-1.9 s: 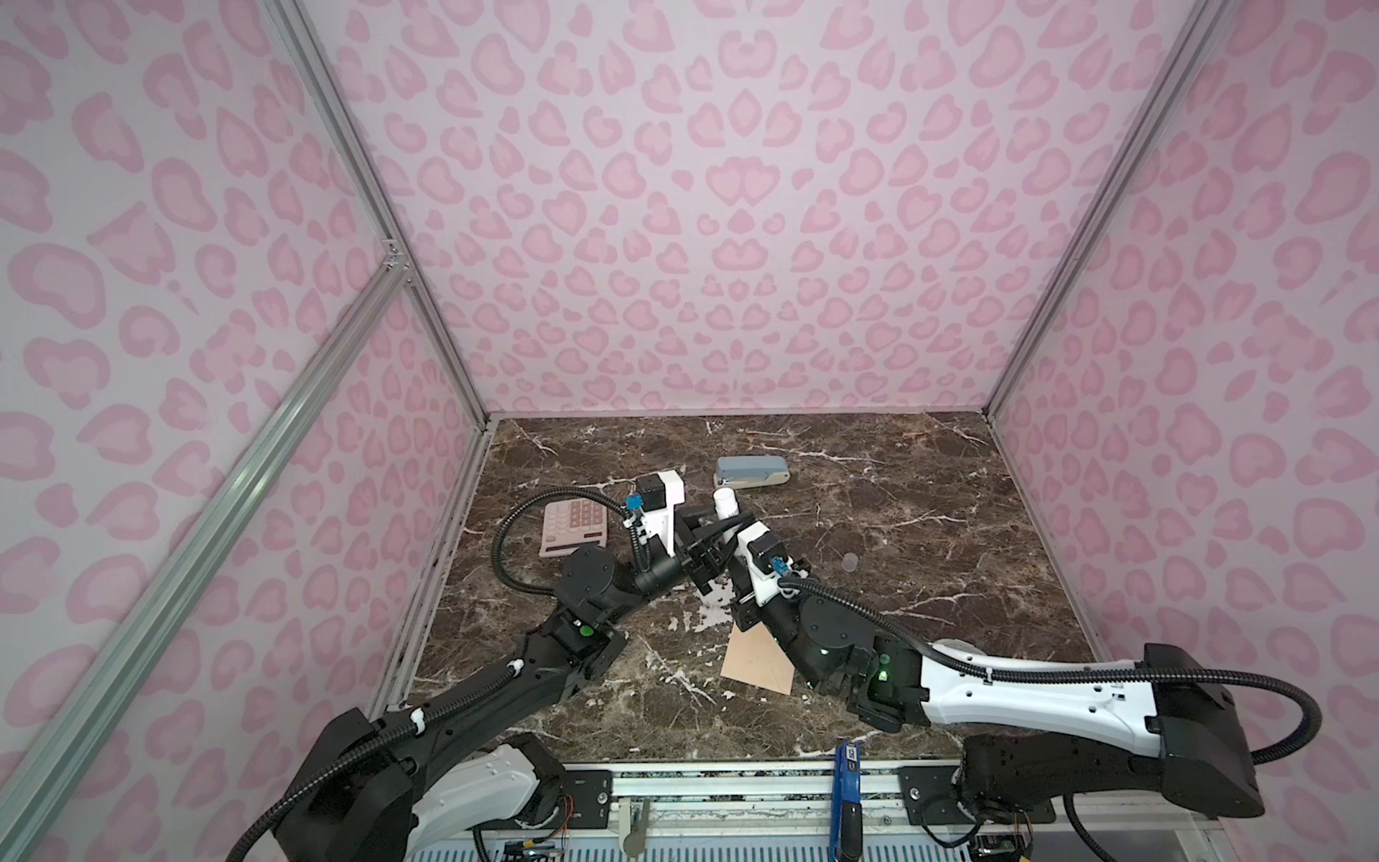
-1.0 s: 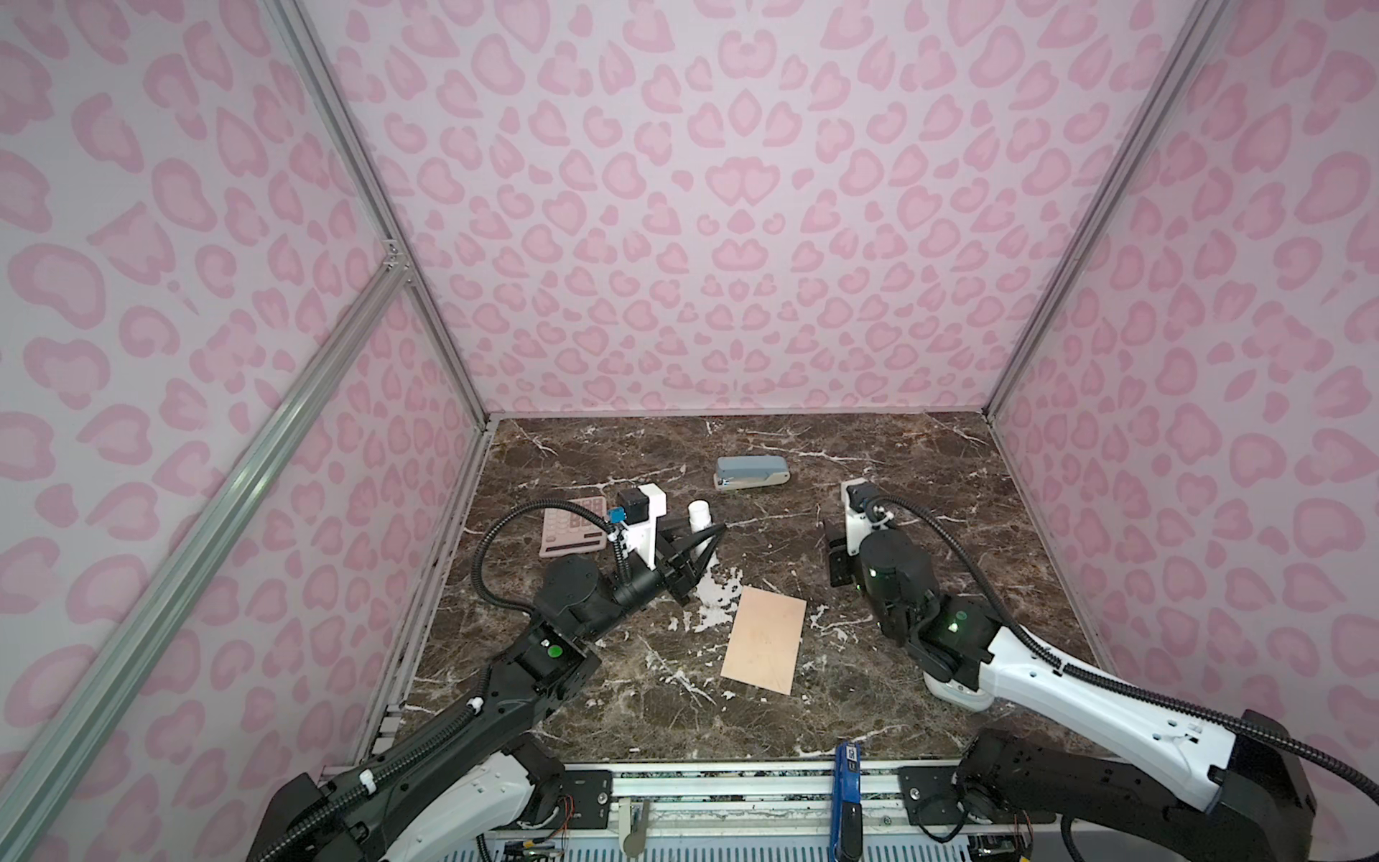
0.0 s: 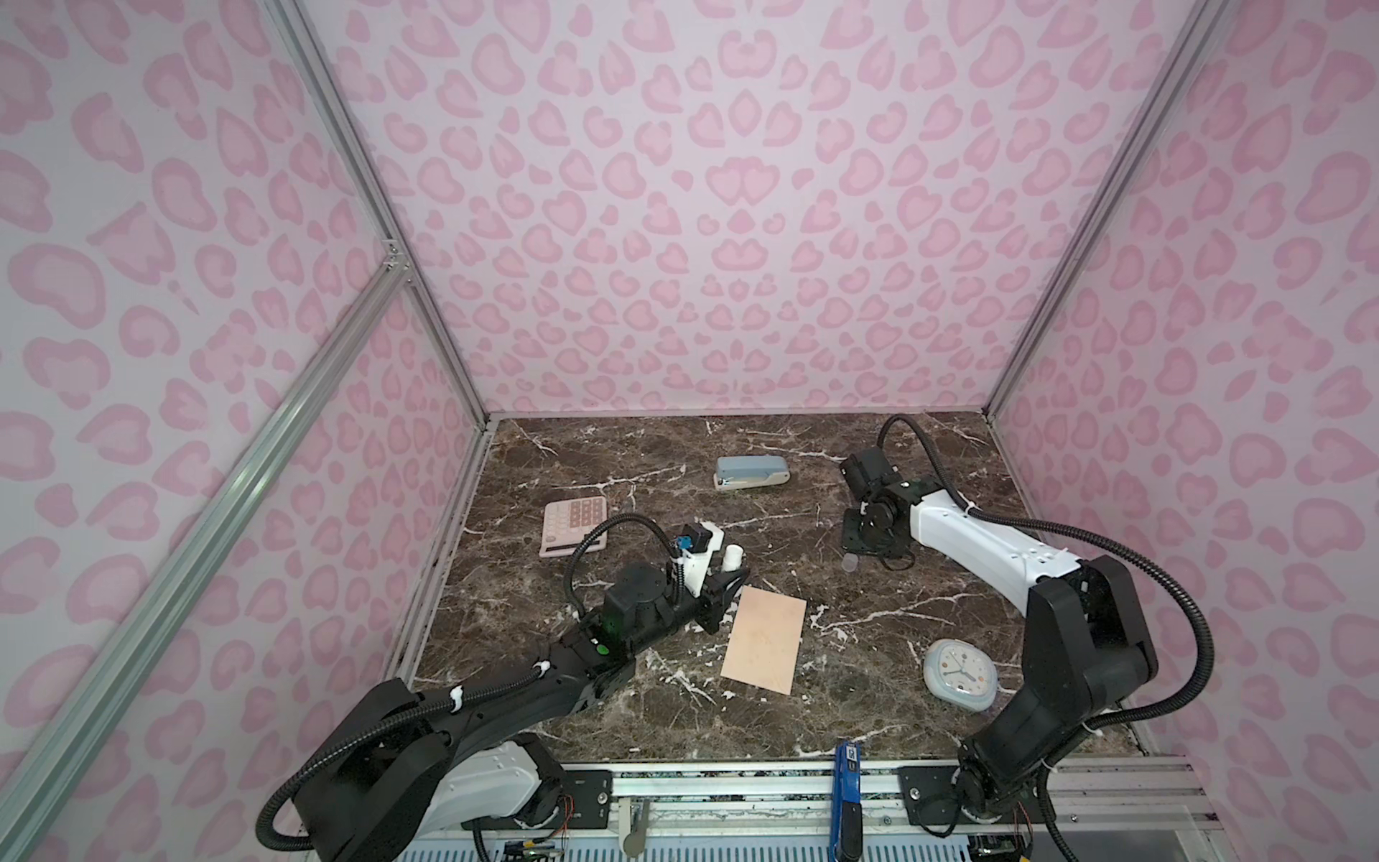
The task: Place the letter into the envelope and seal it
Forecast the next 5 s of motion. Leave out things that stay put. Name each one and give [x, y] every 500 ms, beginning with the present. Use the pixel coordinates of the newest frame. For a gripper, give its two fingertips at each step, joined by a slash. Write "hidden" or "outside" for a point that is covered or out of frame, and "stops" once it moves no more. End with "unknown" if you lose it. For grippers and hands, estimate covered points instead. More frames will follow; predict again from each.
clear glue stick cap: [849, 562] [849, 562] [849, 562] [849, 562] [849, 562] [849, 562] [848, 560] [842, 553] [830, 546] [820, 544] [792, 557]
robot's right gripper: [853, 543]/[878, 546] [854, 550]/[878, 554] [846, 554]/[868, 558] [845, 559]/[864, 563] [844, 558]/[861, 561] [843, 559]/[859, 562] [845, 559]/[858, 561] [843, 551]/[856, 553] [828, 543]/[842, 543] [826, 535]/[839, 534] [792, 561]/[802, 556]

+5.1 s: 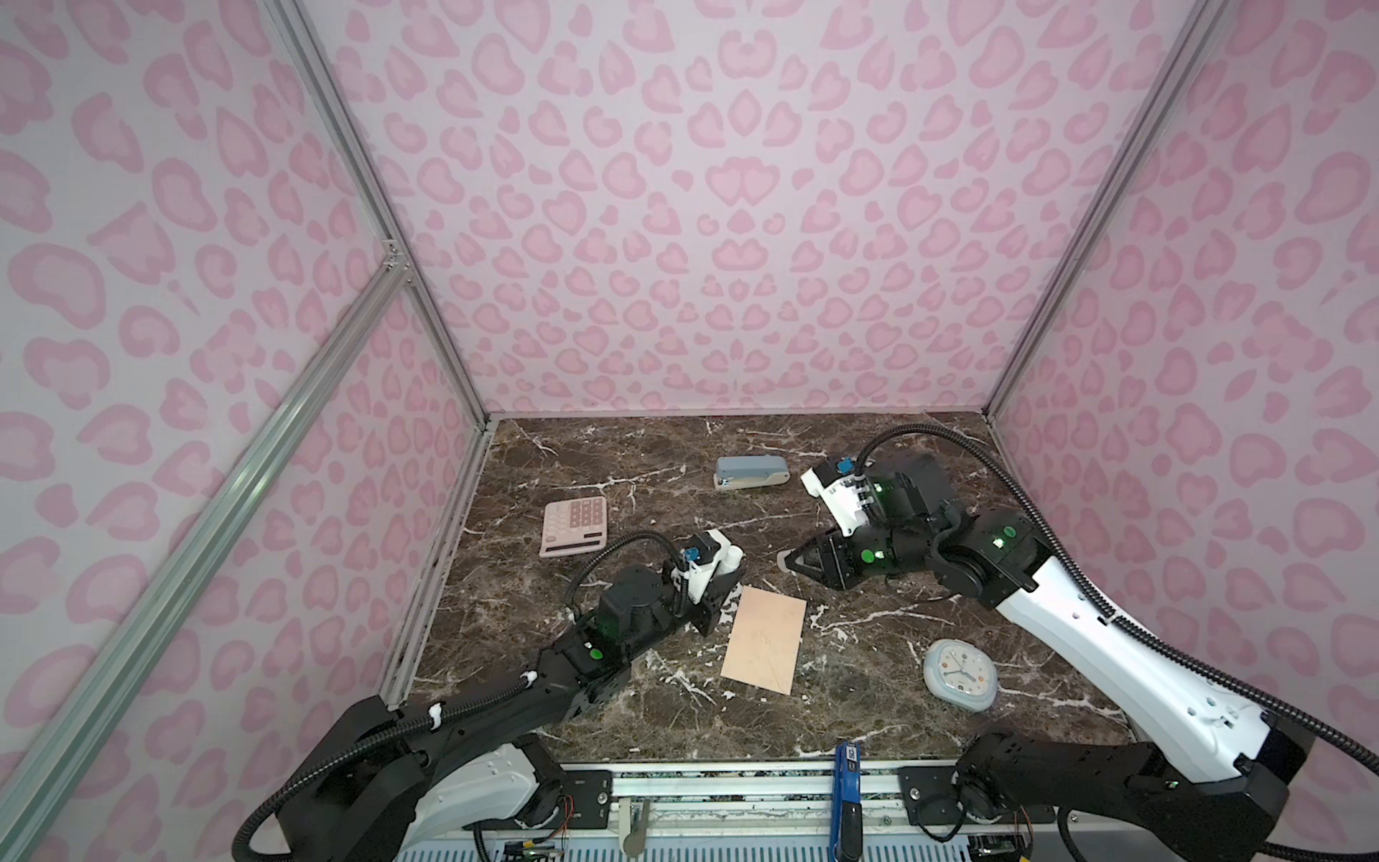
clear glue stick cap: [784, 560] [769, 555] [763, 550] [764, 550] [765, 552] [765, 552] [764, 553] [761, 556] [752, 560] stops
robot's left gripper: [734, 559]/[745, 570] [745, 551]/[757, 564] [753, 552]/[764, 565] [757, 551]/[768, 564] [761, 559]/[772, 572] [761, 560]/[773, 573] [760, 557]/[772, 570] [759, 555]/[771, 568] [750, 556]/[763, 568] stops
robot's right gripper: [787, 562]/[797, 557] [772, 558]/[781, 554] [763, 549]/[772, 546] [760, 544]/[768, 541] [760, 548]/[769, 545] [760, 548]/[768, 545] [758, 548]/[766, 545] [754, 550]/[763, 546] [743, 555]/[753, 550] [743, 553]/[752, 548] [751, 542]/[767, 534]

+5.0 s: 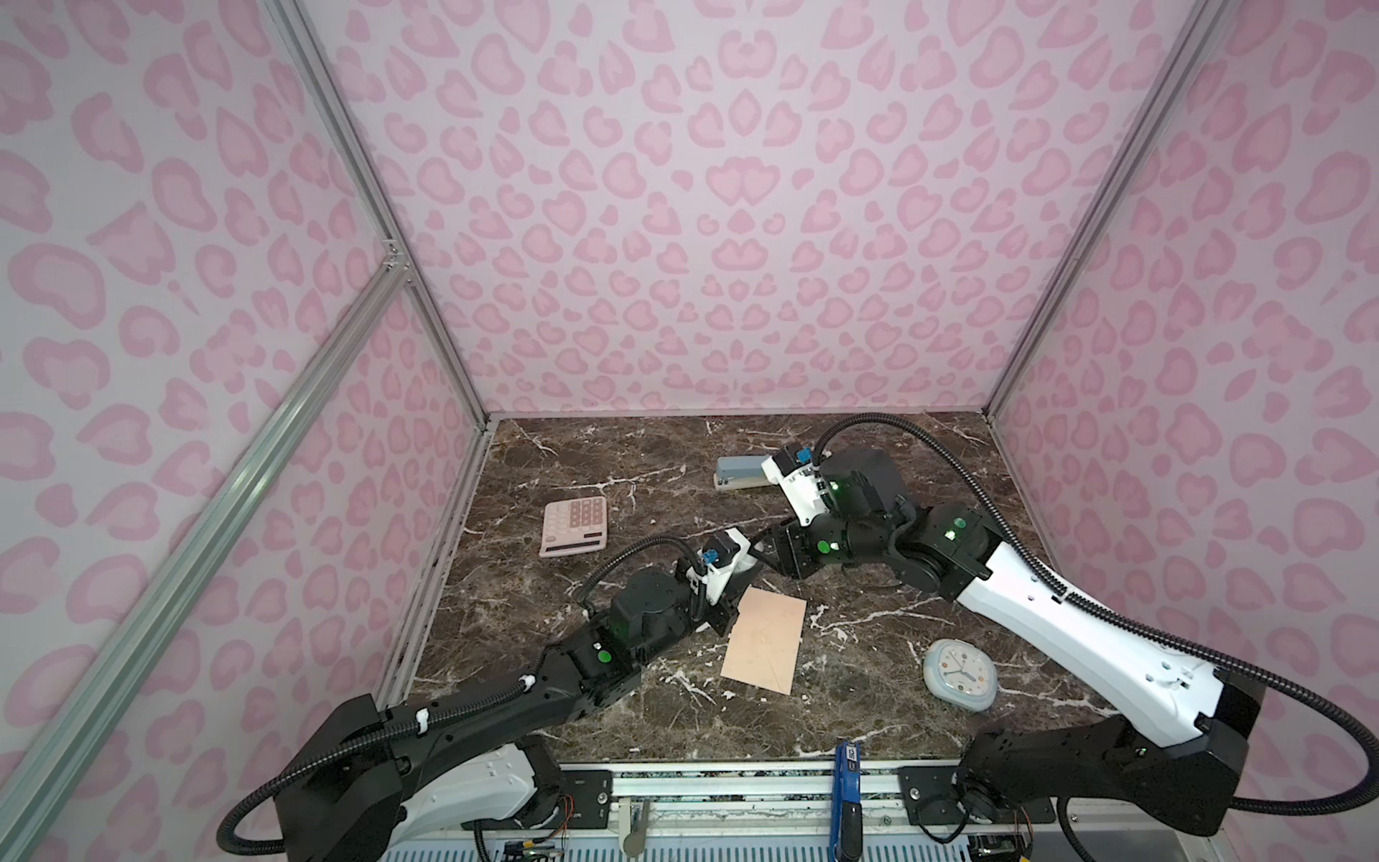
white glue stick: [733, 573] [722, 563] [696, 573] [671, 606] [667, 618] [665, 626] stops
clear glue stick cap: [748, 558] [733, 544] [700, 553] hidden hidden hidden hidden hidden hidden hidden [668, 610]
robot's left gripper: [749, 552]/[761, 565] [738, 549]/[751, 561] [692, 563]/[706, 569] [666, 613]/[681, 614] [658, 617]/[673, 616] [664, 622]/[678, 622] [661, 626]/[675, 625] [656, 626]/[675, 626] [653, 625]/[679, 624] [651, 614]/[686, 612] [614, 562]/[672, 559]
robot's right gripper: [749, 544]/[765, 536] [789, 505]/[808, 498] [803, 529]/[823, 522] [767, 572]/[785, 559] [761, 597]/[776, 581] [756, 613]/[768, 594] [753, 611]/[766, 592] [752, 610]/[765, 591] [751, 609]/[764, 590] [750, 608]/[762, 588] [759, 594]/[773, 577]

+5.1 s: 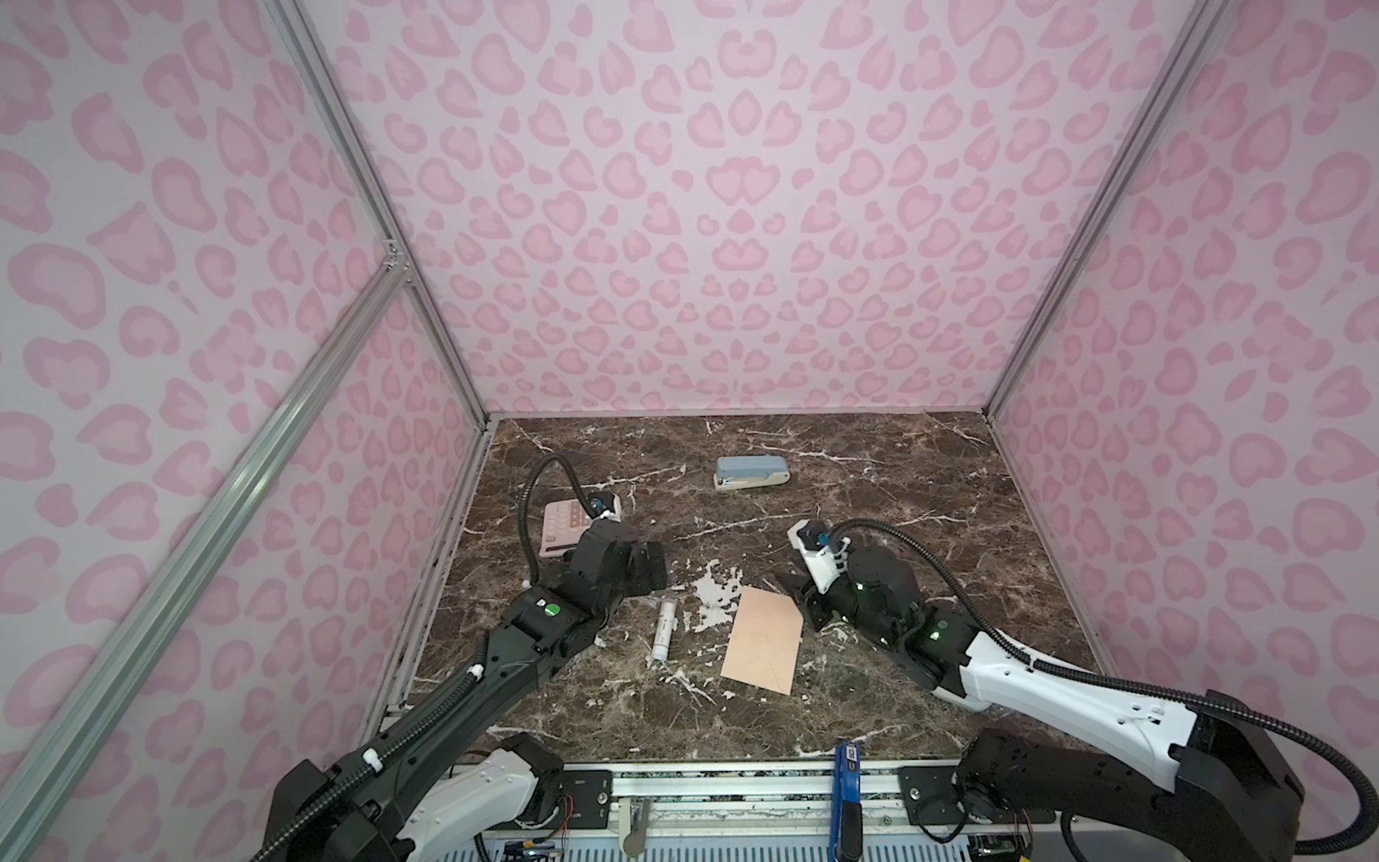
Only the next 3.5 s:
robot's left gripper: [601, 552]/[659, 547] [519, 560]/[574, 537] [498, 574]/[552, 545] [483, 573]/[538, 545] [497, 564]/[552, 545] [512, 526]/[566, 513] stops
robot's right gripper: [775, 574]/[791, 561] [906, 519]/[930, 521] [946, 531]/[976, 538] [936, 538]/[968, 544] [918, 519]/[974, 528] stops

